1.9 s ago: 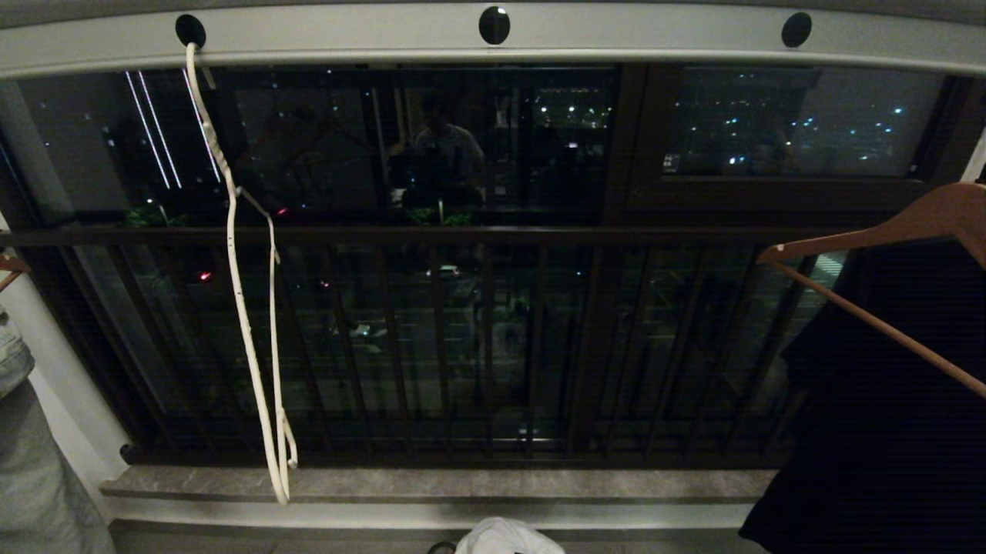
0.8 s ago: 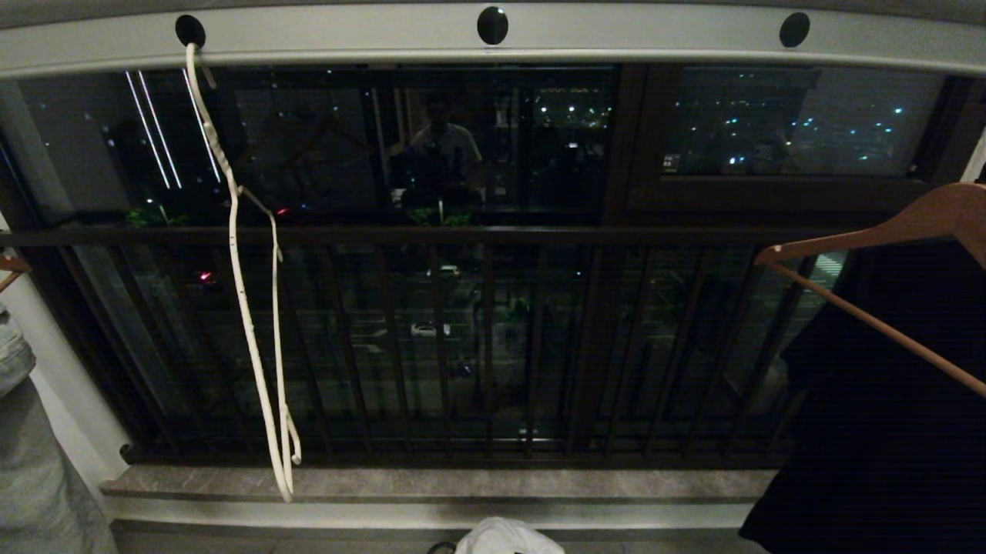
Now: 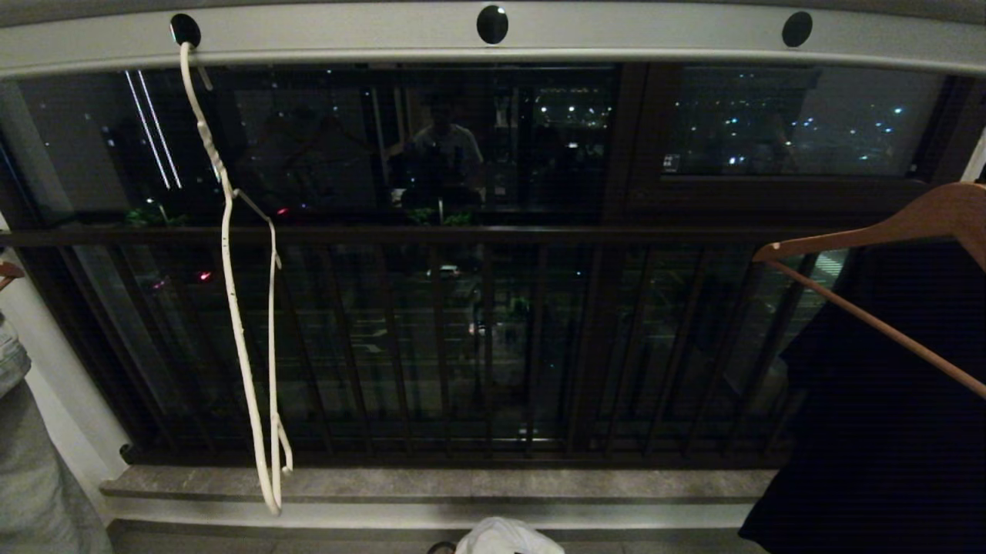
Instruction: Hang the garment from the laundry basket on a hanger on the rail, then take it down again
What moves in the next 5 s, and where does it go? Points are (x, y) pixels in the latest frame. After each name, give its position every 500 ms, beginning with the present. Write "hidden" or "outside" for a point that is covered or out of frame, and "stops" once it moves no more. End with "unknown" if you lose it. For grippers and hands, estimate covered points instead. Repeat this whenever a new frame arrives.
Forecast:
white wire hanger: (245, 285) (248, 283) (248, 281) (248, 280) (248, 281) (245, 282) (253, 280) (265, 274) (265, 264) (276, 253) (291, 240)
robot's left gripper: outside outside (26, 279) (215, 260) (209, 256) (255, 264) (274, 289) (276, 293) (268, 291) (258, 301) (224, 309)

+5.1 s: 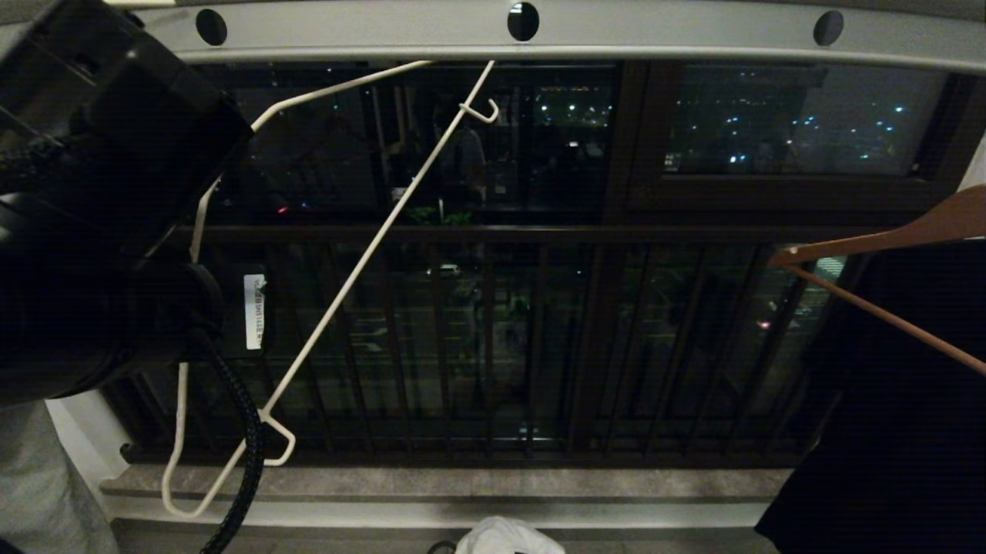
white wire hanger: (293, 239) (259, 244) (224, 249) (193, 261) (231, 326) (296, 398) (340, 392) (379, 389) (414, 392) (431, 394) (440, 397)
robot's left gripper: (221, 310) (193, 306) (143, 320) (95, 377) (117, 443) (149, 500) (168, 467) (258, 433) (277, 444) (319, 434) (316, 433)

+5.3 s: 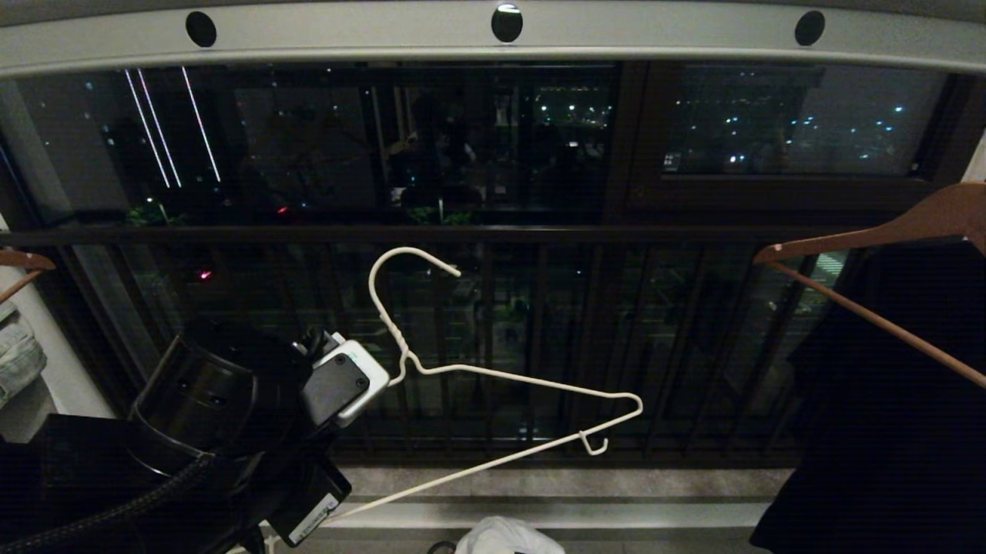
white printed T-shirt: (510, 542) (510, 540) (510, 536) (511, 531) (514, 524) (517, 515) (520, 505) (522, 495) stops

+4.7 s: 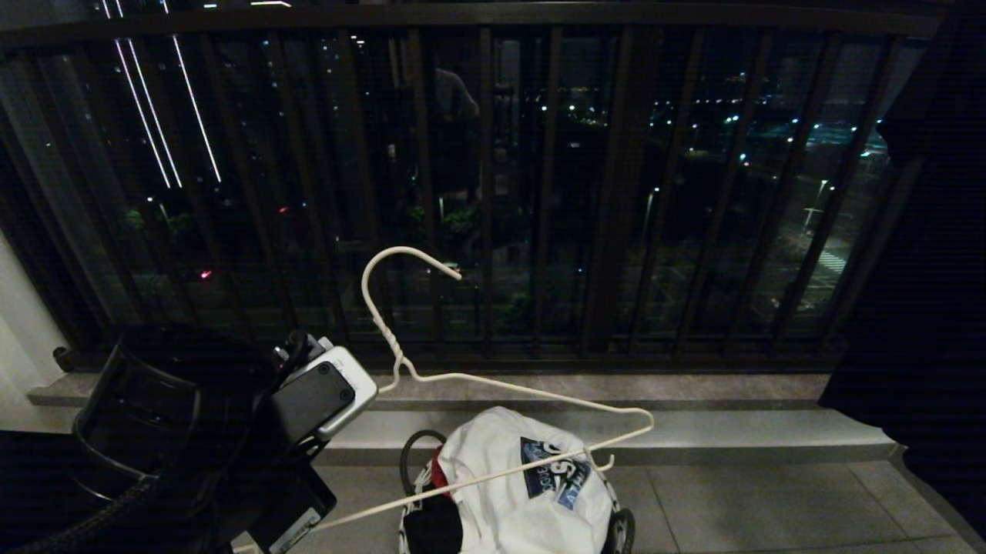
white wire hanger: (441, 403) (441, 403) (441, 402) (442, 402) (440, 399) (438, 396) (434, 387) (431, 364) (407, 342) (369, 314) (364, 296)
white printed T-shirt: (522, 489) (524, 486) (527, 479) (528, 468) (530, 458) (533, 449) (535, 441) stops
robot's left gripper: (309, 437) (309, 437) (310, 438) (312, 439) (313, 437) (312, 436) (310, 435) (325, 417) (295, 402) (284, 371) (284, 356)

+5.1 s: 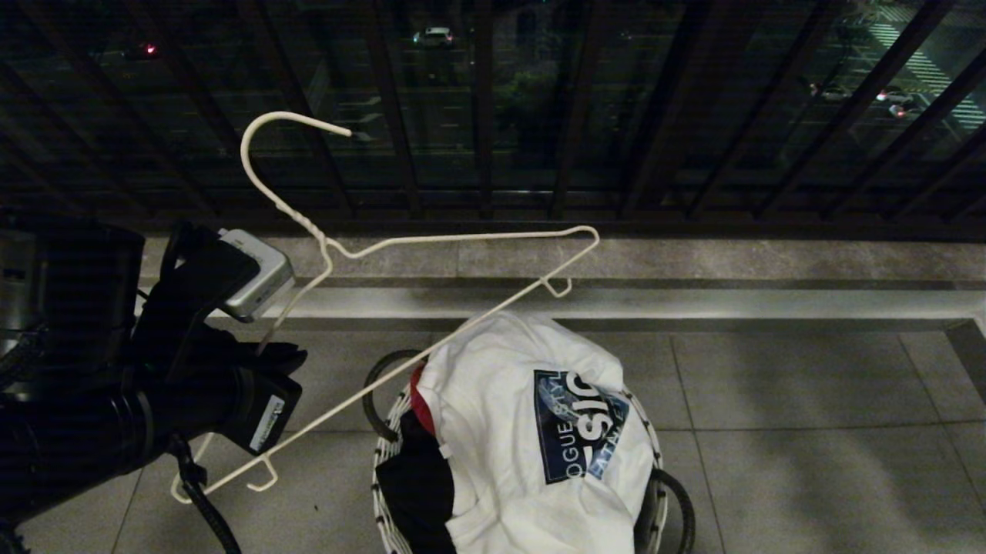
white wire hanger: (364, 294) (338, 302) (295, 288) (246, 249) (209, 225) (183, 213) (171, 208) (157, 200) (141, 191) stops
robot's left gripper: (283, 359) (256, 365) (210, 351) (142, 324) (121, 311) (83, 302) (71, 300) (53, 296) (34, 292) stops
robot's right gripper: outside outside (911, 454) (671, 370) (552, 380) (479, 398) (466, 404) (470, 412) (466, 405) (473, 403) (493, 401)

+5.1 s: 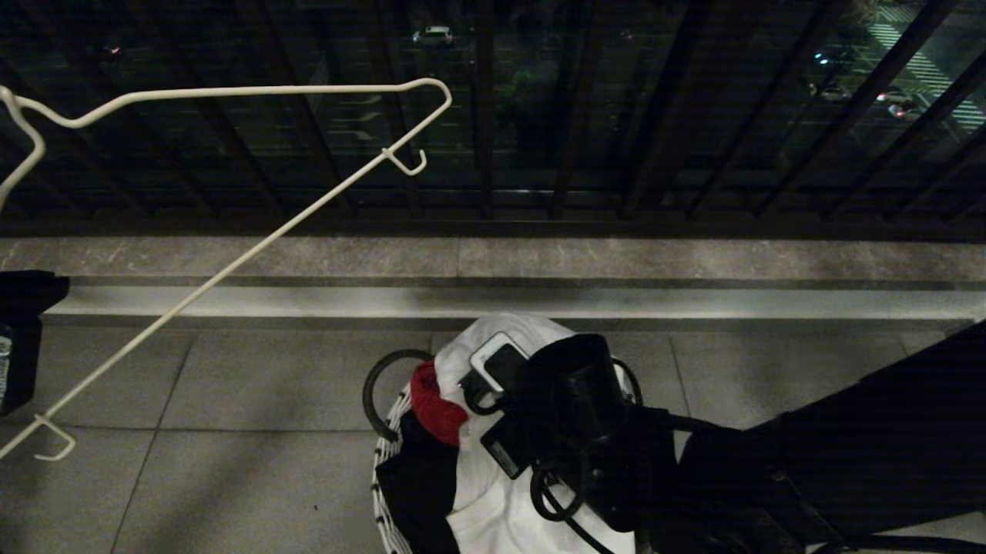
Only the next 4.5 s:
robot's right gripper: (505, 402) (560, 433) (574, 446) (563, 400) (524, 386) (512, 407) (530, 432) (548, 414) (542, 379) (514, 362)

